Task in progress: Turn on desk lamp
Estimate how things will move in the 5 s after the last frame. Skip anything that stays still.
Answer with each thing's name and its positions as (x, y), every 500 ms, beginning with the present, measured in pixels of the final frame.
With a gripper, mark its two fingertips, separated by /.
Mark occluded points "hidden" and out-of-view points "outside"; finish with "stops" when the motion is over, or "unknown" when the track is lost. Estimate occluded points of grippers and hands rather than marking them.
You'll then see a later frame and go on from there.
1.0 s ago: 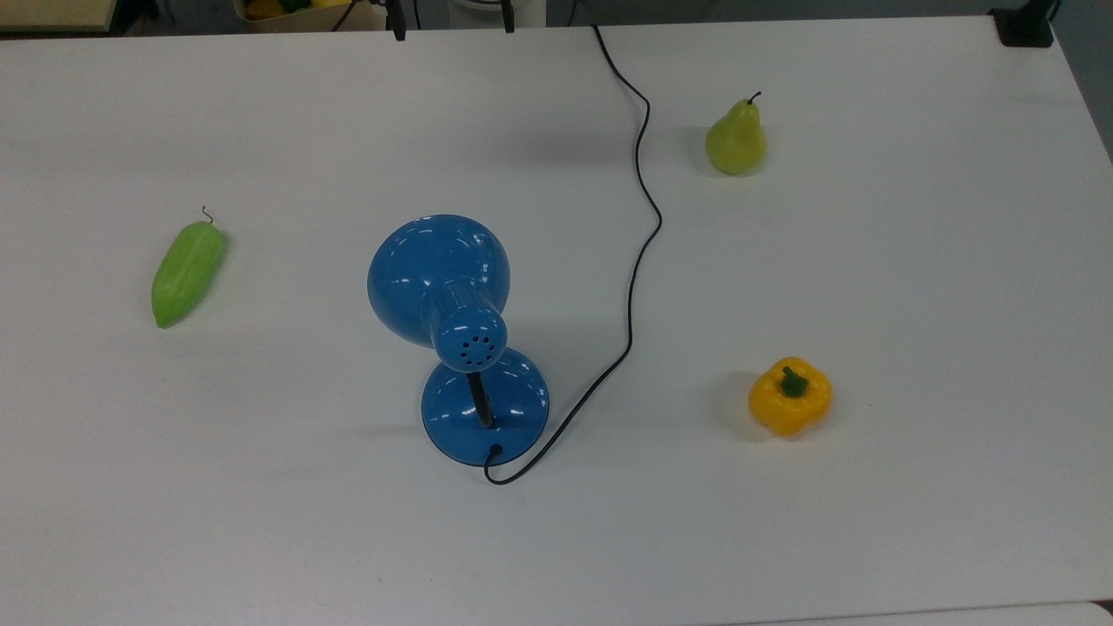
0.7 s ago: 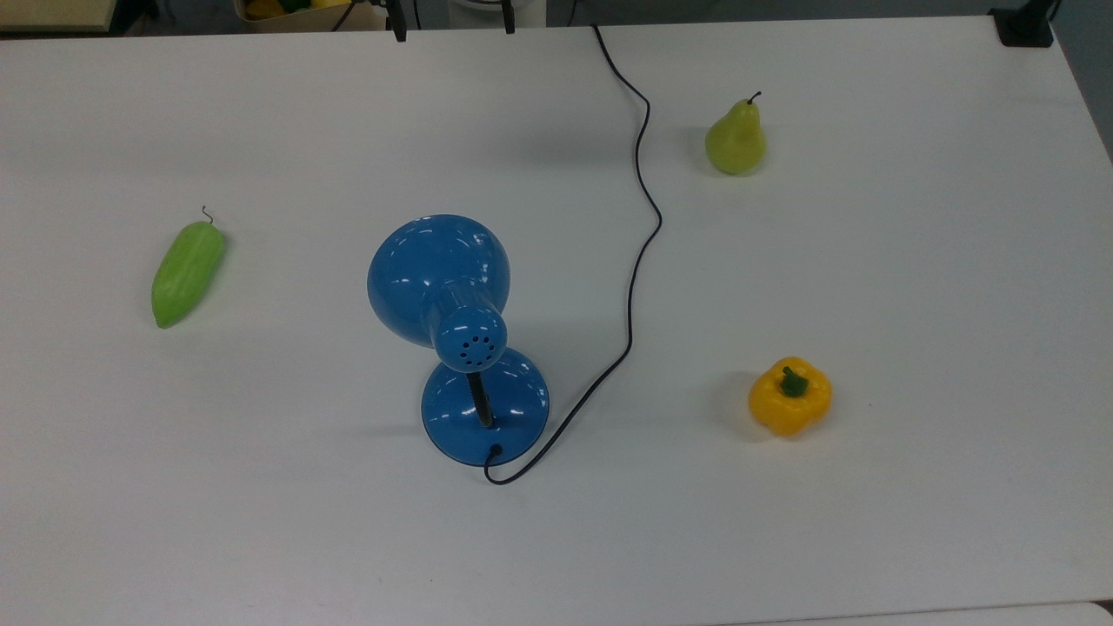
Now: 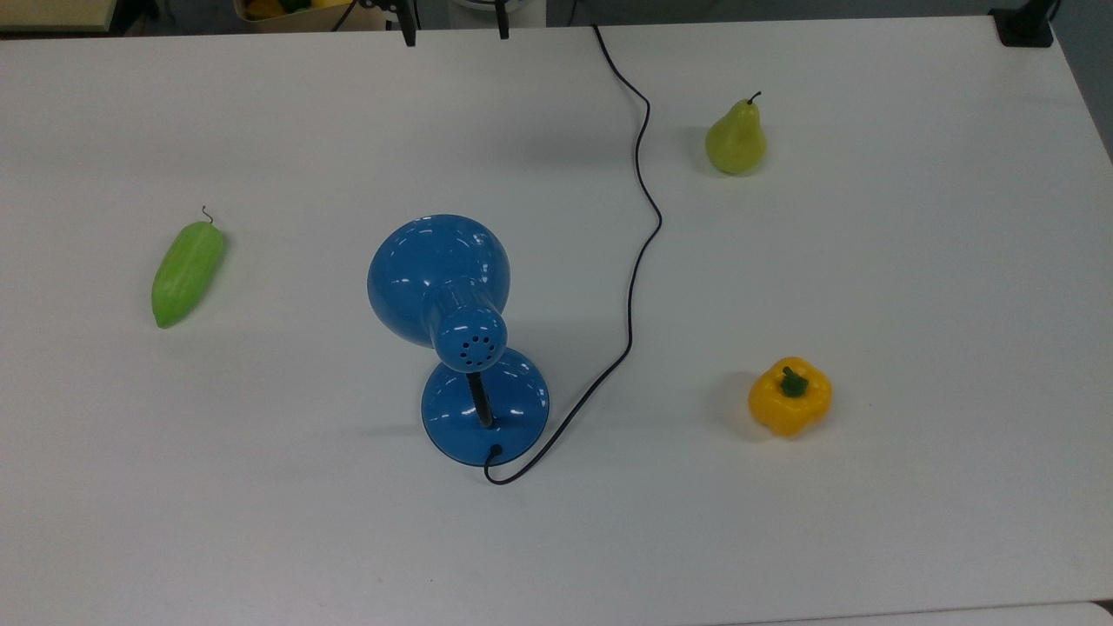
black robot gripper: (410, 43)/(504, 36) (455, 49)/(465, 48) (457, 52)/(466, 52) (462, 75)/(471, 75) (463, 138)/(472, 138) (463, 240)/(472, 240) (470, 304)/(479, 304) (472, 336)/(481, 336) (475, 355)/(484, 355) stops

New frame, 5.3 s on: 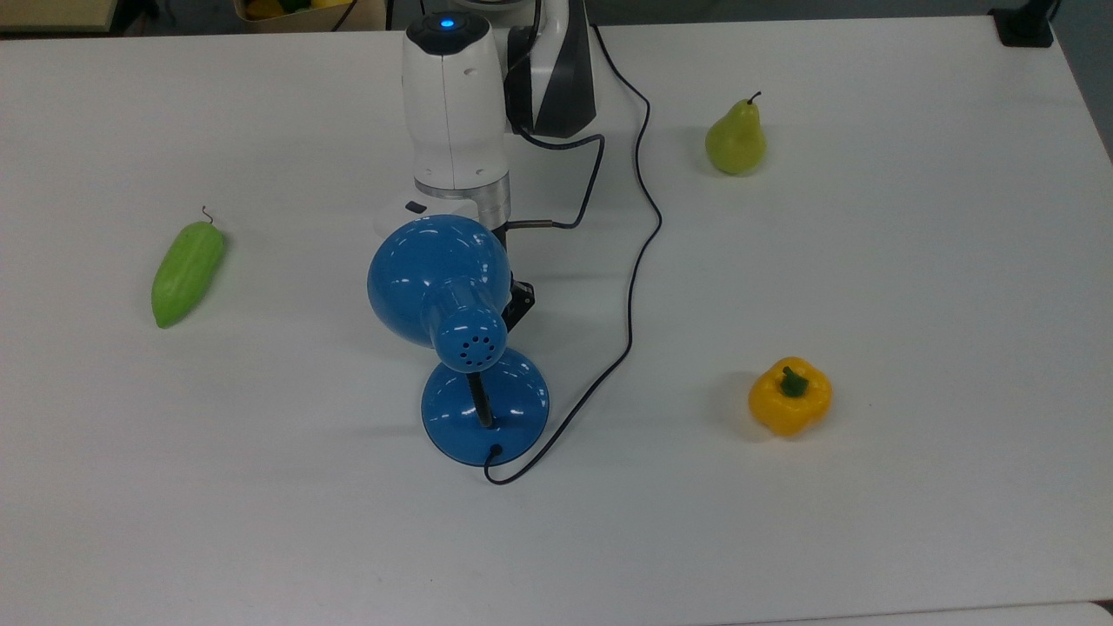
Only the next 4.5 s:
black robot gripper: (478, 362)/(487, 362) (480, 365)/(488, 365) (481, 366)/(490, 366) (482, 368)/(490, 368) (482, 371)/(491, 371) (487, 342)/(496, 342) (484, 254)/(507, 253) (455, 135)/(516, 133) (416, 38)/(518, 42) outside

